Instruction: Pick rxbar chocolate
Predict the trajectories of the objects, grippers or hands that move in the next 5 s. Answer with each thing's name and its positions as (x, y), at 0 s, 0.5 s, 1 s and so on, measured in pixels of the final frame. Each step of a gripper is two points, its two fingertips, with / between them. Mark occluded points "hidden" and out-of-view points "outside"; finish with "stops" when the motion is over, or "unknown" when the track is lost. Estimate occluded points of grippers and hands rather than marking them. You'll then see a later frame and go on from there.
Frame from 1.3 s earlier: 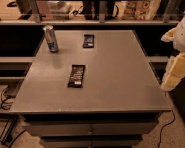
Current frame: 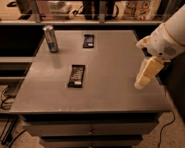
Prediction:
robot gripper: (138, 87)/(137, 45) (127, 87)/(128, 46) (116, 85)/(120, 48) (103, 83)/(109, 49) (87, 81)/(94, 48) (76, 83)/(82, 50) (73, 85)/(78, 55) (73, 88)/(78, 60) (73, 87)/(77, 63) (74, 85)/(77, 65) (74, 83)/(76, 67)

